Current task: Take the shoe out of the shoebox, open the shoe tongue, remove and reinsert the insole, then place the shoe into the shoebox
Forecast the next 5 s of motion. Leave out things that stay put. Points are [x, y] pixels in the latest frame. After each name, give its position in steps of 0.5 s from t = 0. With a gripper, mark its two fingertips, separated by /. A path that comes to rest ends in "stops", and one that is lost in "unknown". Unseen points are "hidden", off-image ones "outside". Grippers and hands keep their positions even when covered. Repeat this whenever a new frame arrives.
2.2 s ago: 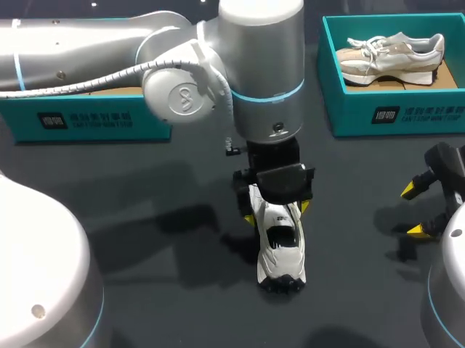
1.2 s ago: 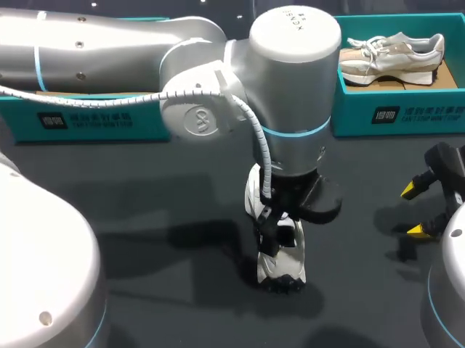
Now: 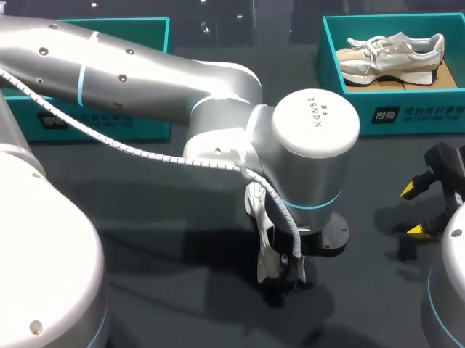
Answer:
white sneaker with black logo: [276, 228] [276, 228] [276, 228] [269, 213] [258, 189] [239, 159] [208, 122] [177, 86] [133, 61] [89, 37] [50, 17]
robot's left gripper: [286, 250]/[286, 287] [283, 258]/[285, 288] [285, 265]/[287, 291] [284, 278]/[285, 285] [277, 263]/[277, 270] [250, 225]/[250, 232] [243, 208]/[242, 216] [173, 133]/[172, 140] [148, 125]/[146, 132] [91, 79]/[90, 85] [32, 47]/[29, 52]

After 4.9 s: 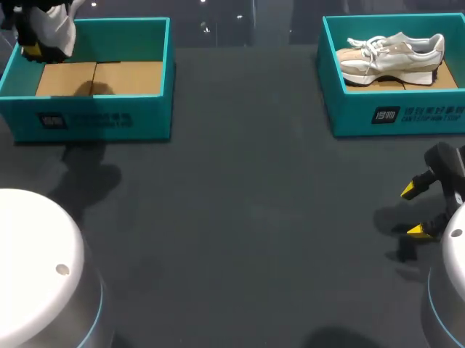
white sneaker with black logo: [54, 18] [36, 12] [47, 9] [60, 14] [68, 24] [76, 35] [79, 50] [84, 63] [89, 72] [95, 81] [98, 87]
robot's left gripper: [40, 50]/[37, 55] [15, 38]/[12, 42] [12, 27]/[6, 31] [11, 32]/[4, 35] outside [6, 36]/outside [10, 47]/[3, 46] [22, 64]/[14, 63] [31, 77]/[24, 75] [37, 88]/[30, 86] [41, 94]/[35, 93]

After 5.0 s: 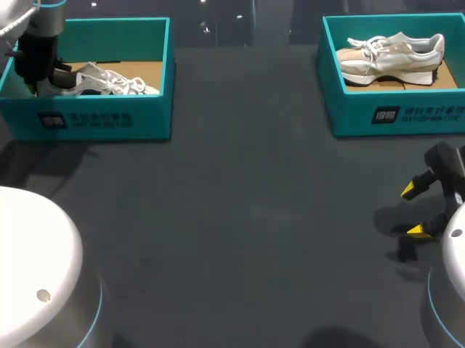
robot's left gripper: [41, 94]/[35, 93] [44, 99]/[33, 96] [48, 92]/[26, 88] [45, 72]/[6, 69] [22, 49]/outside [17, 43]/outside stops
robot's right gripper: [410, 236]/[404, 203] [410, 236]/[404, 203] [410, 236]/[404, 203] [410, 236]/[404, 203] [410, 236]/[404, 203] [410, 236]/[404, 203] [406, 183]/[413, 157] [401, 149]/[417, 129] [408, 134]/[429, 116] [421, 65]/[453, 56] [414, 59]/[447, 51]

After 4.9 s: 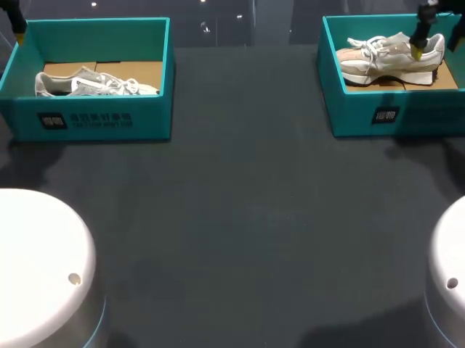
beige and white sneaker: [392, 59] [392, 59] [392, 59] [392, 59] [392, 59] [392, 59] [392, 59] [391, 60] [389, 60] [389, 56] [396, 42]
robot's right gripper: [415, 61]/[446, 53] [413, 38]/[451, 34] [415, 29]/[452, 24] [419, 32]/[454, 29] [421, 38]/[455, 35] [419, 50]/[451, 48] [423, 54]/[449, 53] [425, 60]/[445, 60] [428, 64]/[438, 64] [432, 60]/[441, 60] [443, 51]/[449, 51]

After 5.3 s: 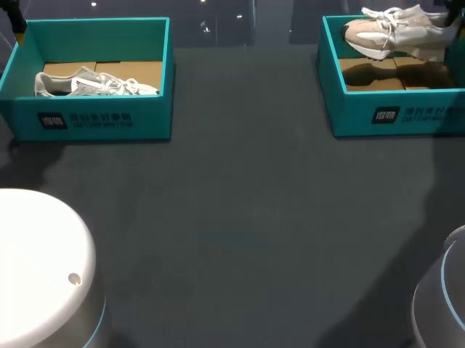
beige and white sneaker: [400, 33] [407, 14] [403, 10] [399, 6] [357, 51] [312, 100] [271, 149] [264, 161] [262, 175] [252, 205] [249, 221]
robot's right gripper: [450, 40]/[456, 39] outside outside outside [436, 39]/[443, 37] [394, 92]/[402, 91] [356, 138]/[364, 137] [345, 149]/[352, 148] [346, 160]/[353, 160] [326, 198]/[333, 198] [319, 213]/[326, 212]

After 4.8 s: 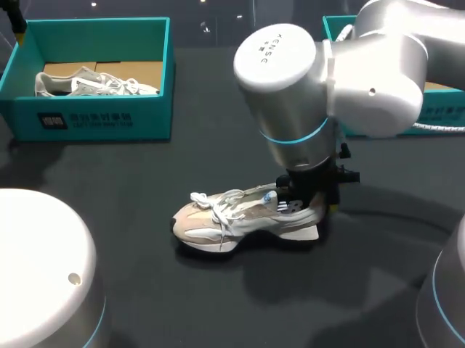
robot's right gripper: [322, 209]/[329, 209] [319, 215]/[326, 214] [319, 218]/[326, 218] [319, 222]/[327, 221] [300, 218]/[337, 216] [312, 210]/[351, 200] [315, 200]/[349, 190] [355, 197]/[375, 184] [377, 207]/[376, 187] [385, 222]/[379, 191] [386, 222]/[381, 191]

